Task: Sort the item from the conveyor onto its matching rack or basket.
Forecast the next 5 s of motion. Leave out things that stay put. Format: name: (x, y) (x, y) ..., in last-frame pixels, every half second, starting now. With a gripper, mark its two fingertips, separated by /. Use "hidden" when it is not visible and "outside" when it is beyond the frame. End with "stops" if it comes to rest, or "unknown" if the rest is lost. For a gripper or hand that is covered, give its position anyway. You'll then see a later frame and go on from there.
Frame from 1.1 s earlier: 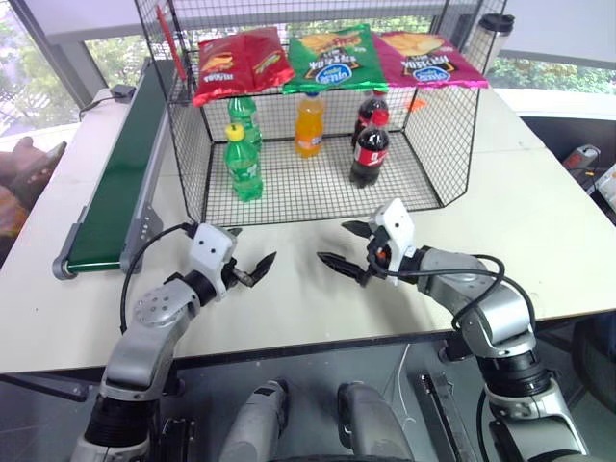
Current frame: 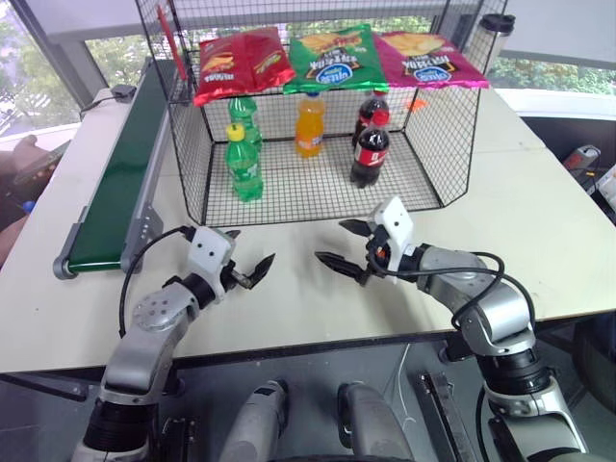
orange soda bottle with blue cap: (10, 218) (44, 179) (87, 131) (130, 83) (117, 108) (101, 141) (82, 178) (70, 186) (163, 193) (276, 229) (295, 231)
left gripper: (241, 231)/(275, 254) (193, 232)/(232, 248) (134, 233)/(179, 241) (75, 233)/(125, 234) (54, 228)/(107, 226) (52, 220)/(105, 218) (61, 214)/(113, 214) (78, 202)/(127, 200) (166, 208)/(205, 215) (271, 239)/(297, 261) (282, 238)/(305, 263)
right gripper: (315, 253)/(338, 222) (304, 250)/(327, 217) (293, 247)/(313, 210) (281, 244)/(299, 203) (281, 263)/(295, 217) (283, 270)/(295, 223) (284, 269)/(296, 222) (284, 269)/(297, 222) (284, 265)/(298, 219) (286, 259)/(300, 213) (288, 251)/(304, 210)

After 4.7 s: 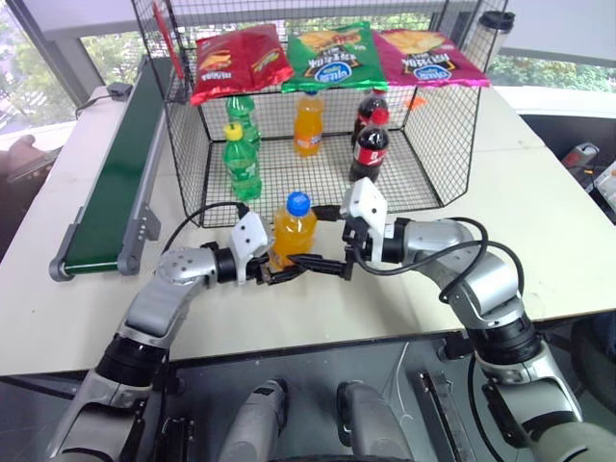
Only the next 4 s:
orange soda bottle with blue cap: (293, 234) (297, 229) (301, 225) (307, 208) (313, 166) (308, 158) (305, 163) stops
left gripper: (287, 243)/(310, 266) (279, 235)/(302, 262) (270, 227)/(294, 258) (252, 219)/(278, 251) (225, 208)/(259, 234) (226, 206)/(262, 229) (230, 208)/(266, 230) (232, 210)/(268, 232) (231, 222)/(267, 243)
right gripper: (287, 257)/(301, 212) (290, 247)/(306, 208) (292, 236)/(310, 205) (296, 214)/(317, 190) (300, 168)/(324, 154) (295, 158)/(319, 146) (288, 152)/(319, 137) (298, 165)/(330, 139) (307, 232)/(328, 197)

